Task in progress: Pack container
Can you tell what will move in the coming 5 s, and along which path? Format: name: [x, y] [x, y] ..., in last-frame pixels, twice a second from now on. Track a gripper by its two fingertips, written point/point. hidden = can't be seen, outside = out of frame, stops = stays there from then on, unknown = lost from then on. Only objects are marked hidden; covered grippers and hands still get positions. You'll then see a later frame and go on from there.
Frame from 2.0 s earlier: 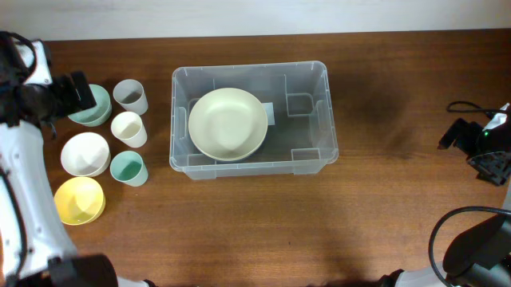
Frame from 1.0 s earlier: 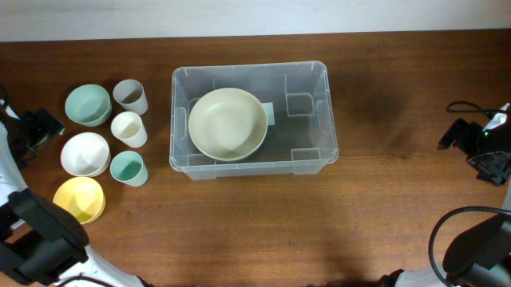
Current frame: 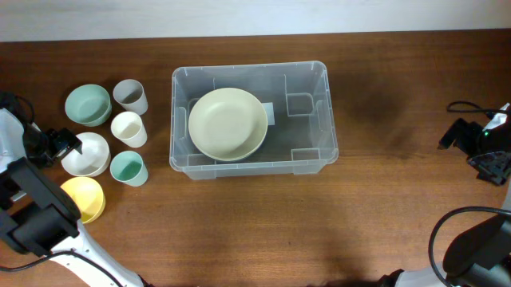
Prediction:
white bowl: [85, 155] [85, 155] [85, 155] [81, 152] [59, 145] [108, 123] [212, 92] [303, 77] [293, 101] [292, 115] [293, 125]
robot's left gripper: [48, 179]/[78, 151] [50, 176]/[77, 151] [63, 176]/[78, 162] [67, 170]/[71, 166] [40, 169]/[40, 169] [9, 119]/[9, 119] [152, 44]/[152, 44] [279, 76]/[279, 76] [272, 99]/[272, 99] [273, 112]/[273, 112] [273, 118]/[279, 119]

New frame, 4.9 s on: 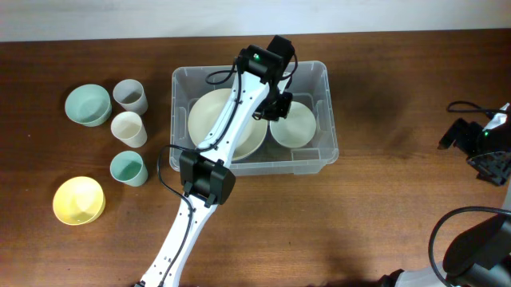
green bowl: [89, 105] [89, 105] [89, 105] [89, 105] [89, 105] [89, 105] [90, 106] [90, 110] [85, 112] [169, 92] [253, 72]
robot's left gripper: [273, 118]/[277, 119] [271, 114]/[282, 116] [220, 76]/[257, 78] [72, 68]/[114, 48] [57, 118]/[89, 93] [66, 137]/[94, 112] [75, 134]/[93, 118] [83, 124]/[83, 124] [31, 123]/[31, 123] [68, 55]/[68, 55] [234, 62]/[234, 62]

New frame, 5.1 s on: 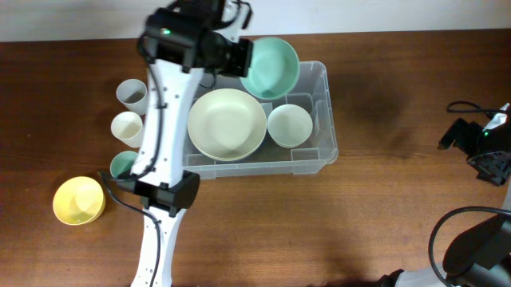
green bowl: [270, 69] [280, 91] [290, 113] [290, 123] stops
robot's left gripper: [245, 69]/[245, 69] [271, 103]/[271, 103] [273, 113]/[273, 113] [268, 112]/[275, 113] [271, 112]/[273, 112] [273, 106]/[273, 106] [272, 106]/[272, 106] [272, 109]/[272, 109] [272, 113]/[272, 113] [266, 87]/[275, 89] [157, 56]/[200, 54]

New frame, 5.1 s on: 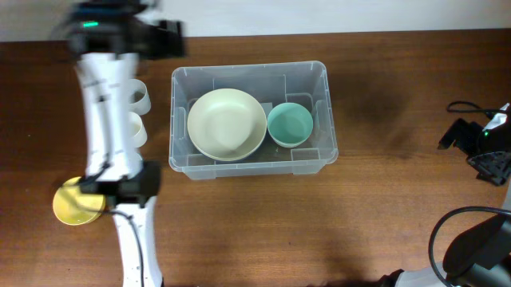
yellow bowl: [79, 201] [79, 201] [79, 201] [79, 201] [79, 201] [79, 201] [80, 197] [80, 190] [47, 137] [84, 55] [240, 53]
robot's left gripper: [136, 52]/[180, 46] [36, 134]/[79, 101] [29, 218]/[45, 173] [70, 239]/[83, 198] [75, 243]/[85, 203] [71, 238]/[81, 199] [77, 240]/[87, 203] [76, 214]/[76, 214] [23, 170]/[23, 170] [66, 54]/[66, 54] [239, 63]/[239, 63]

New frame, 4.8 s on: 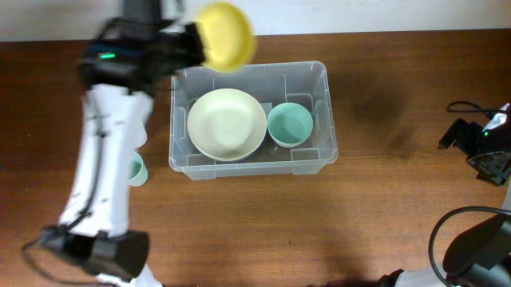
yellow bowl: [224, 37] [273, 85] [289, 106] [292, 114] [291, 120] stops
robot's left gripper: [204, 50]/[204, 50] [260, 93]/[260, 93] [268, 104]/[268, 104] [270, 111]/[272, 111] [269, 116]/[271, 117] [270, 116]/[274, 116] [253, 82]/[263, 82] [139, 56]/[181, 46] [80, 80]/[119, 62] [95, 98]/[130, 82] [90, 105]/[121, 90]

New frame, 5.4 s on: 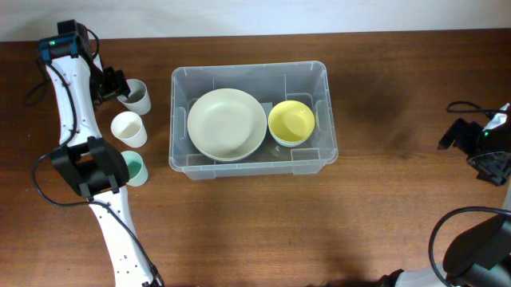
grey cup: [134, 96] [127, 93] [102, 74] [97, 34] [180, 52] [259, 100] [268, 126] [277, 140] [276, 143] [275, 147] [275, 151]
robot's left gripper: [97, 106]/[126, 93] [112, 94]/[112, 94] [82, 73]/[82, 73] [63, 35]/[63, 35] [187, 46]/[187, 46] [253, 107]/[253, 107] [255, 116]/[255, 117] [265, 133]/[265, 133] [265, 133]/[265, 133] [259, 131]/[266, 134] [249, 101]/[283, 116]

